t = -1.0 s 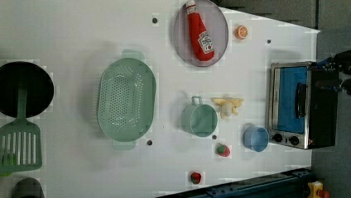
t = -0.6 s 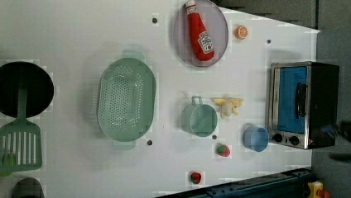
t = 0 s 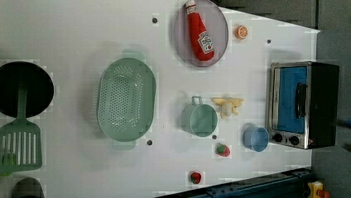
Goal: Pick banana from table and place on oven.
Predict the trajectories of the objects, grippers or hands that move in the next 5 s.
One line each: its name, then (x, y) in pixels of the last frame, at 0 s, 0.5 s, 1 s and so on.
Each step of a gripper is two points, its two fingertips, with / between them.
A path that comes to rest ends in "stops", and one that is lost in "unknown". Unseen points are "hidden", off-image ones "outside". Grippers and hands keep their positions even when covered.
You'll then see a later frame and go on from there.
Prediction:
peeled toy banana: (228, 106) (228, 106) (228, 106) (229, 106) (230, 106) (250, 100) (281, 96) (335, 97) (337, 98) stops
black robot gripper: (336, 123)/(343, 146) (259, 109)/(272, 130) (232, 101)/(245, 117) (226, 101)/(238, 114) (221, 102)/(230, 110) (241, 98)/(249, 106) (273, 95)/(282, 103) (330, 96)/(338, 106) (332, 96)/(341, 106) stops

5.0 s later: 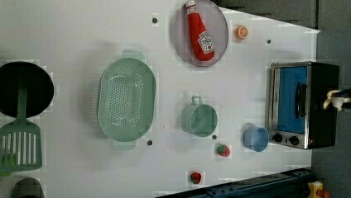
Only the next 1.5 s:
peeled toy banana: (338, 100) (329, 102) stops

